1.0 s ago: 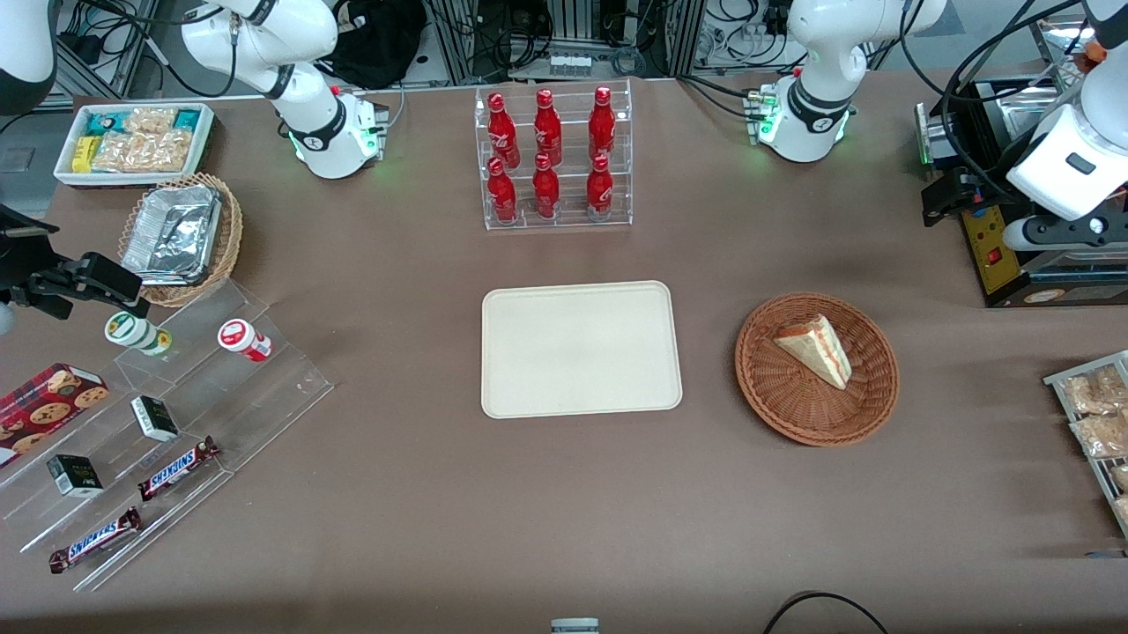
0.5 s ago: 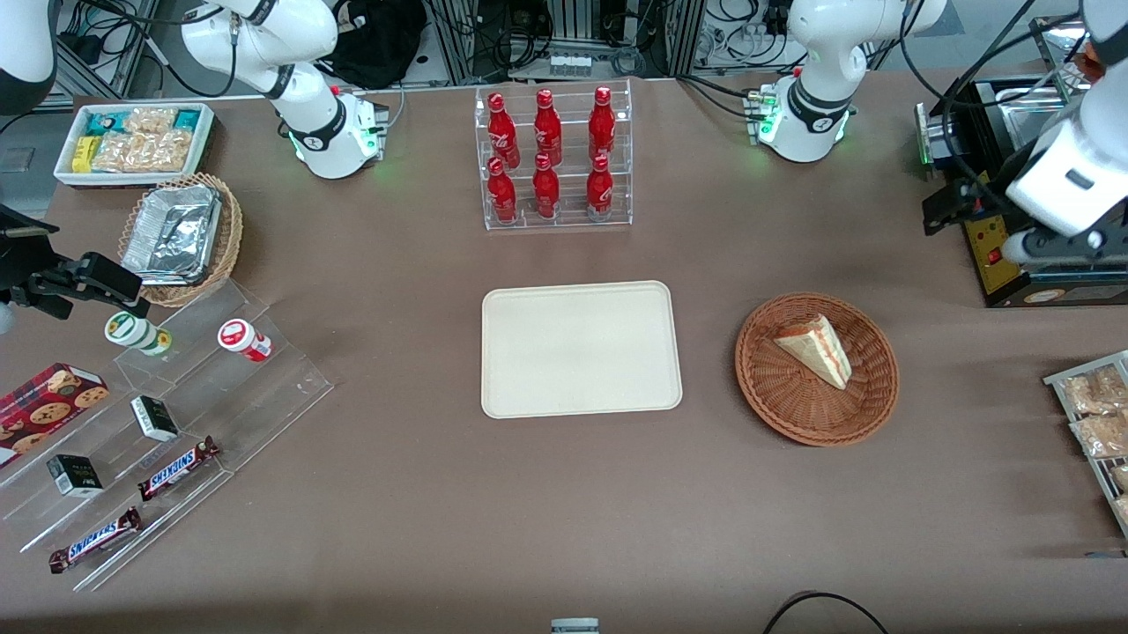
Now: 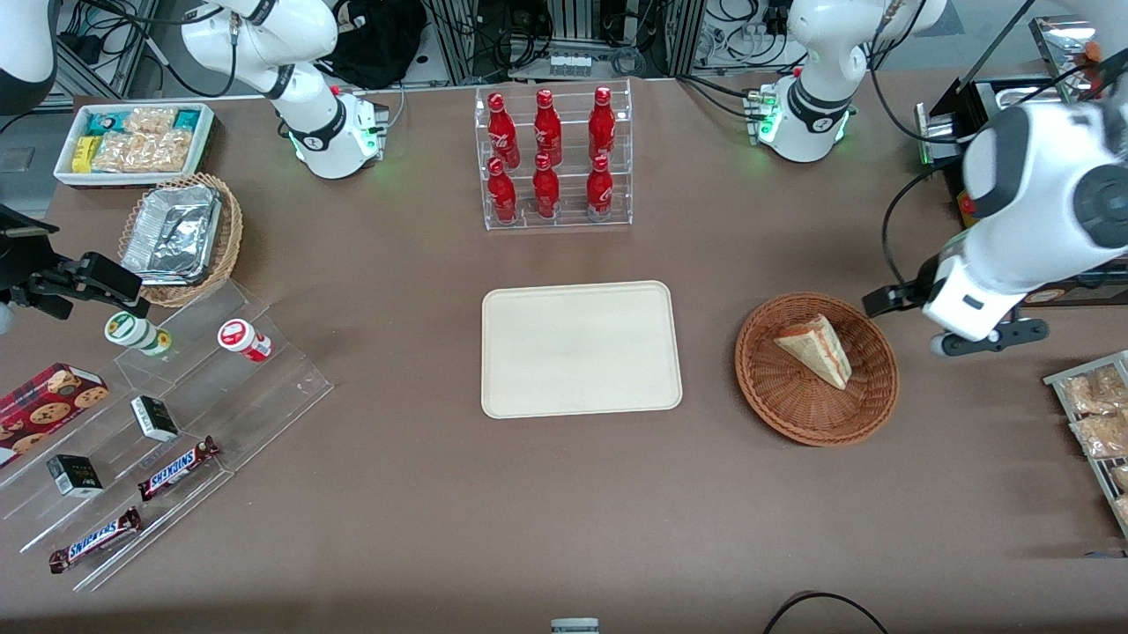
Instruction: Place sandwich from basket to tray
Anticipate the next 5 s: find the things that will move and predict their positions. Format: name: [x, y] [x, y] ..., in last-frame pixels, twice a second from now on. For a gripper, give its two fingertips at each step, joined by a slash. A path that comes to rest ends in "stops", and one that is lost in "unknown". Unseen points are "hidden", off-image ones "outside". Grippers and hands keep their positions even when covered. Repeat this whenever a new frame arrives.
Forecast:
triangular sandwich: [816, 349] [816, 349] [817, 350] [817, 351] [818, 352] [780, 350] [739, 347] [642, 346] [597, 345] [588, 343] [587, 342]
gripper: [871, 311]/[928, 299] [834, 331]/[874, 303] [821, 341]/[856, 310] [803, 348]/[836, 319] [803, 349]/[823, 331] [831, 334]/[839, 328] [741, 319]/[751, 315] [621, 313]/[629, 312] [590, 318]/[597, 317] [581, 321]/[591, 321] [565, 323]/[602, 323]

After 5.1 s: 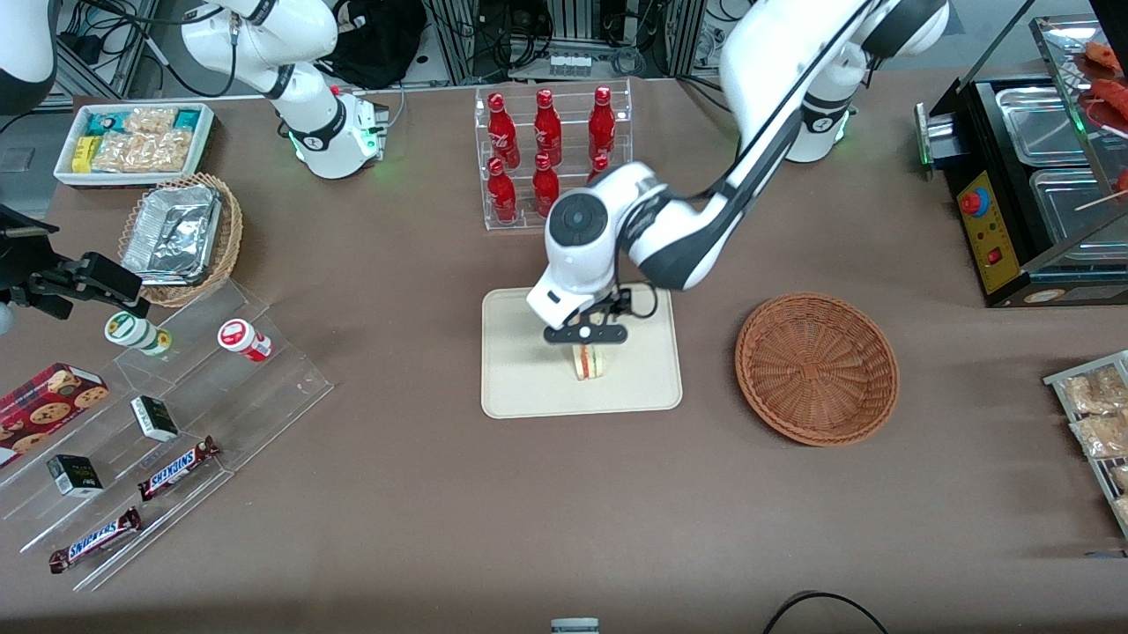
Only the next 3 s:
gripper: [566, 319]/[611, 318] [660, 301]/[718, 283] [782, 290]/[844, 265] [886, 256]/[955, 241] [931, 239]/[1001, 228] stops

